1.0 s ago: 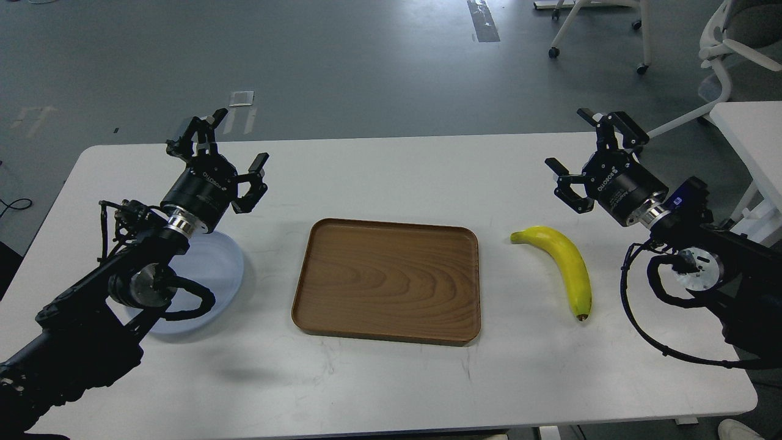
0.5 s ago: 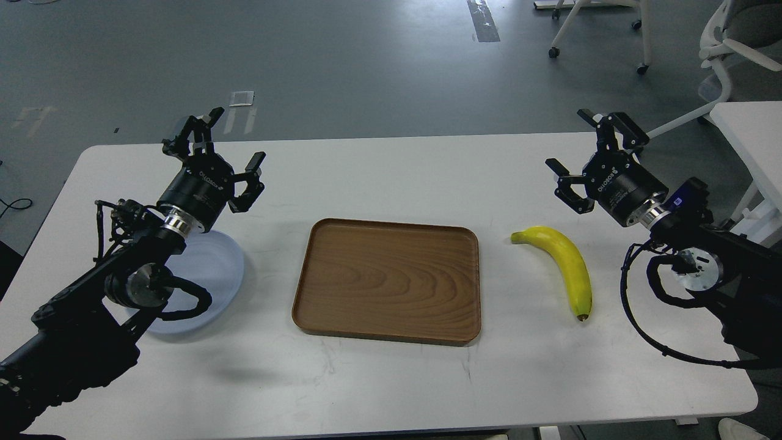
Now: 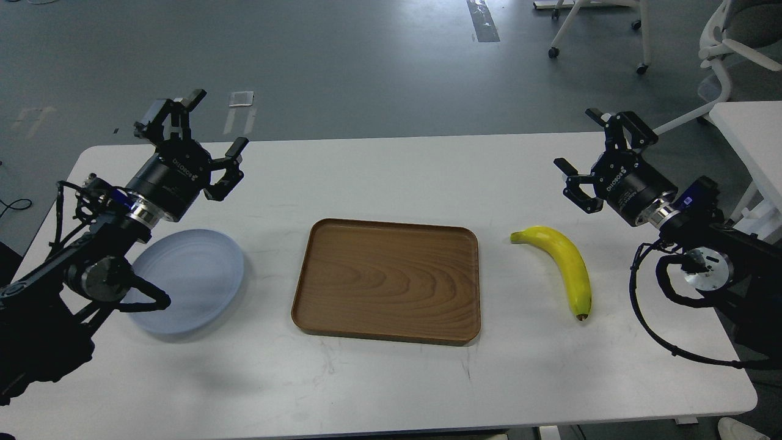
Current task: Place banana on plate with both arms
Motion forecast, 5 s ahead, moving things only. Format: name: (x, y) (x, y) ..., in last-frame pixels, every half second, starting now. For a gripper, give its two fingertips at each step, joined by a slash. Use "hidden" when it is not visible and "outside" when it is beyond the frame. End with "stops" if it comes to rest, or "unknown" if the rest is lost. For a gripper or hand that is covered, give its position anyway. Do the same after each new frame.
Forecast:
light blue plate: (184, 280) (184, 280) (184, 280) (184, 280) (184, 280) (184, 276) (216, 246) (324, 225) (372, 257) (376, 269) (385, 270)
robot's left gripper: (197, 88)/(239, 132) (221, 123)/(204, 144) (149, 226)/(107, 222) (135, 267)/(94, 269) (137, 275)/(115, 279) (132, 276)/(132, 276) (158, 216)/(158, 216) (286, 193)/(286, 193) (337, 222)/(337, 222) (342, 236)/(342, 236) (353, 238)/(353, 238)

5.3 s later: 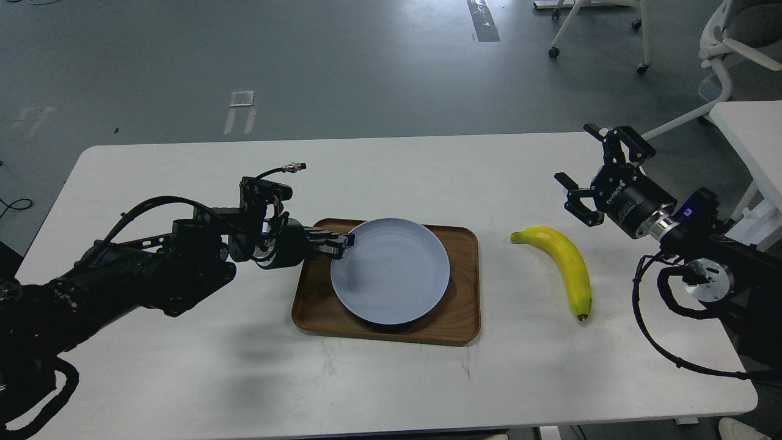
yellow banana: (562, 263) (562, 263) (562, 263) (562, 263) (562, 263) (574, 263) (527, 251) (455, 235) (402, 236) (389, 260) (389, 265)
robot's left gripper: (362, 240)/(351, 237) (376, 199)/(344, 198) (286, 39)/(297, 87) (265, 51)/(285, 99) (264, 50)/(285, 99) (266, 57)/(286, 104) (272, 56)/(292, 104) (273, 56)/(293, 104) (271, 56)/(291, 104) stops
robot's right gripper: (591, 124)/(562, 169) (604, 120)/(577, 166) (575, 172)/(599, 197) (564, 234)/(602, 233) (552, 262)/(585, 257) (572, 268)/(574, 268) (574, 215)/(577, 215) (452, 212)/(455, 210) (404, 247)/(409, 245) (386, 261)/(409, 253) (390, 236)/(426, 231)

